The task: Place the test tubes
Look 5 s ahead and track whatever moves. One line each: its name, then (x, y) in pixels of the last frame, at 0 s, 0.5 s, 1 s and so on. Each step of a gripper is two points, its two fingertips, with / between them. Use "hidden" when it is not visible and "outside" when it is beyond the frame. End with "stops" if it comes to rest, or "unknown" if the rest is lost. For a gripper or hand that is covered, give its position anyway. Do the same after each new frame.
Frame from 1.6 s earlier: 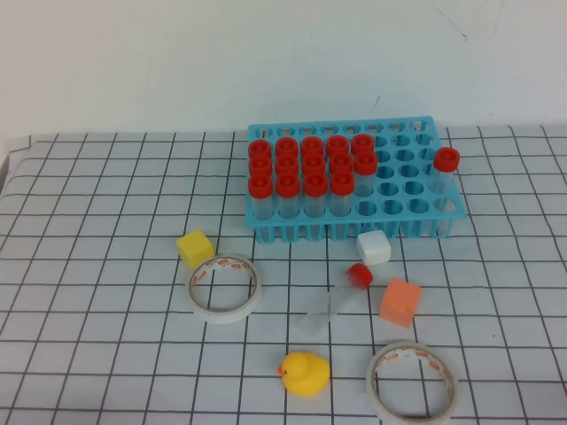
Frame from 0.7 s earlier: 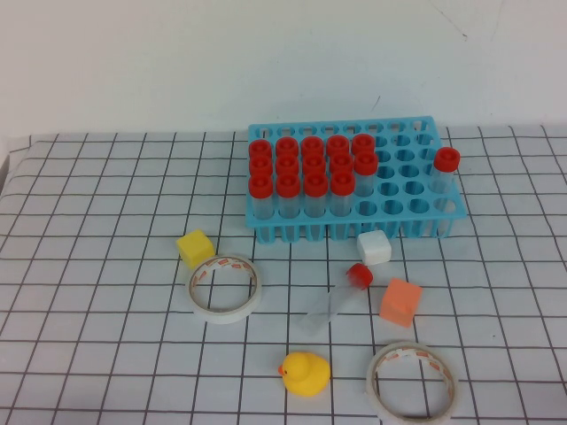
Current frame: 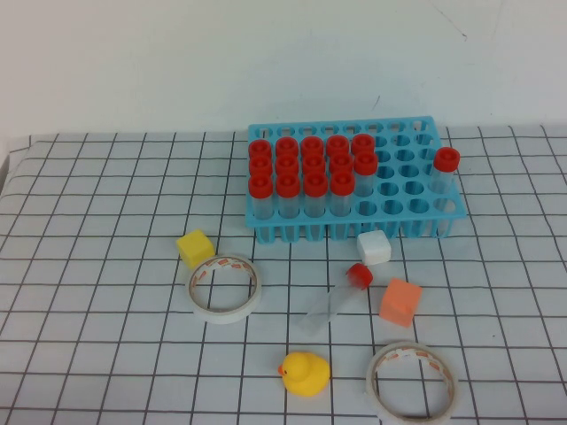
clear test tube with red cap: (338, 298) (338, 298) (338, 298) (338, 298) (338, 298) (338, 298) (339, 297) (325, 282) (284, 235) (299, 212) (364, 248)
orange cube: (400, 302) (400, 302) (400, 302) (400, 302) (400, 302) (400, 302) (411, 310) (426, 323) stops
left gripper: outside outside outside (145, 327)/(166, 352) (245, 302)/(277, 327) (295, 305)/(327, 326) (306, 307)/(329, 328) (290, 297)/(307, 314) (256, 264)/(283, 281) (286, 242)/(321, 255) (351, 277)/(385, 294)

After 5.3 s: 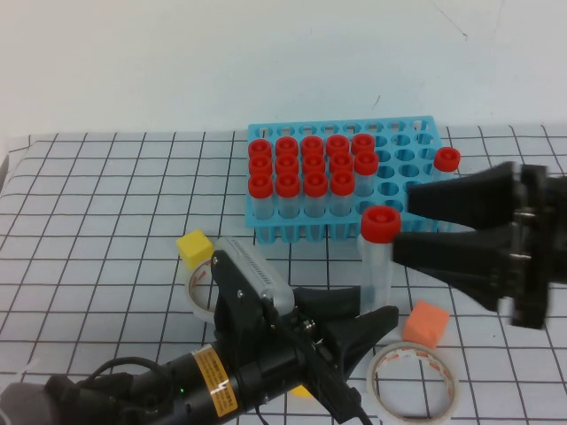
clear test tube with red cap: (377, 263) (379, 264) (391, 251) (455, 237) (518, 236) (531, 247) (521, 253) (514, 241) (463, 145) (410, 140) (374, 167)
left gripper: (362, 290)/(396, 312) (365, 291)/(399, 314) (356, 277)/(390, 313) (274, 274)/(299, 300) (165, 300)/(180, 308) (78, 351)/(92, 361) (94, 386)/(107, 397) (99, 389)/(111, 400) (106, 395)/(118, 406) (110, 398)/(122, 410) (111, 399)/(123, 411)
right gripper: (392, 247)/(408, 197) (365, 248)/(378, 213) (363, 232)/(379, 201) (425, 213)/(447, 180) (487, 209)/(515, 175) (503, 219)/(534, 186) (488, 226)/(517, 193) (476, 213)/(503, 186) (441, 113)/(469, 99) (391, 111)/(418, 100) (353, 143)/(378, 129)

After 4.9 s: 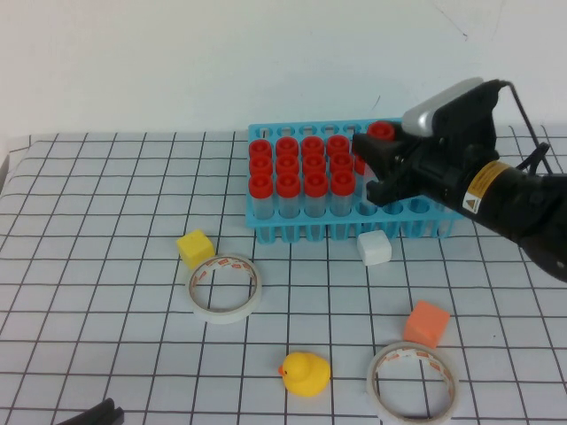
clear test tube with red cap: (375, 166) (372, 174) (369, 185) (369, 185) (368, 196) stops
right gripper: (353, 141)/(379, 127) (350, 150)/(376, 137) (346, 163)/(372, 149) (346, 161)/(372, 148) (355, 140)/(379, 128) (442, 151)/(458, 134) outside outside outside outside outside

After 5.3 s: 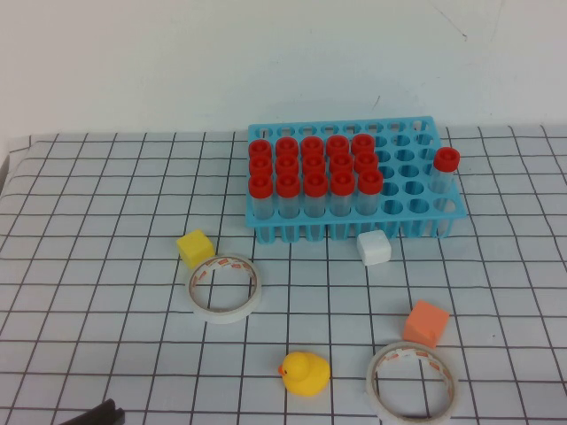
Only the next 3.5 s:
left gripper: (112, 400)/(124, 412) (95, 385)/(107, 395) outside outside outside outside outside outside

